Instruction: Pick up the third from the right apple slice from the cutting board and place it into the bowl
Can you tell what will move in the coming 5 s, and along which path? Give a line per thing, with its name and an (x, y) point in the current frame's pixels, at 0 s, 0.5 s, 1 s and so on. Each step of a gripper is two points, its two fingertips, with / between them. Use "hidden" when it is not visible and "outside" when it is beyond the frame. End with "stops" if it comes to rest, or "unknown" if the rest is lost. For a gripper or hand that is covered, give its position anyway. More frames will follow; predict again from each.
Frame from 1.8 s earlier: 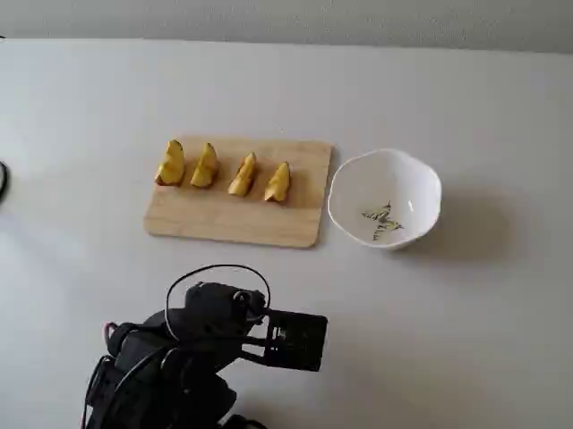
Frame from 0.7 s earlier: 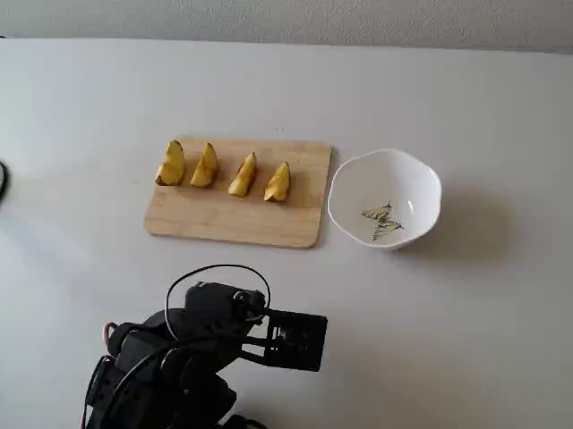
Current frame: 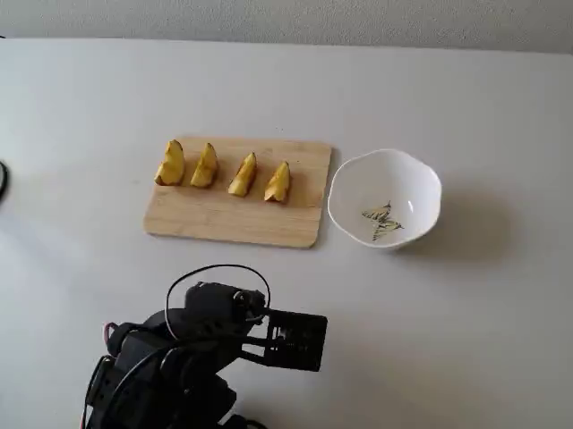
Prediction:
apple slice: (205, 166) (205, 166) (205, 166) (205, 166) (205, 166) (205, 166) (209, 167) (214, 140) (307, 125) (383, 149) (394, 182)
gripper: (260, 307)/(260, 306) (258, 289)/(256, 278) (214, 218)/(193, 194) (199, 167)/(173, 145) (216, 176)/(192, 155) (223, 178)/(202, 159) (231, 174)/(226, 170) (219, 147)/(216, 140) (352, 110)/(358, 101) (399, 154)/(409, 144) (393, 160)/(395, 158)

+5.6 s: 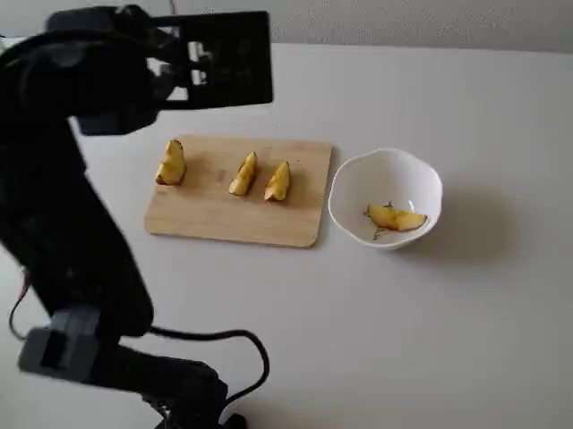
gripper: (125, 70)/(125, 70) (146, 235)/(146, 235) (242, 292)/(242, 292) (247, 301)/(247, 301) stops

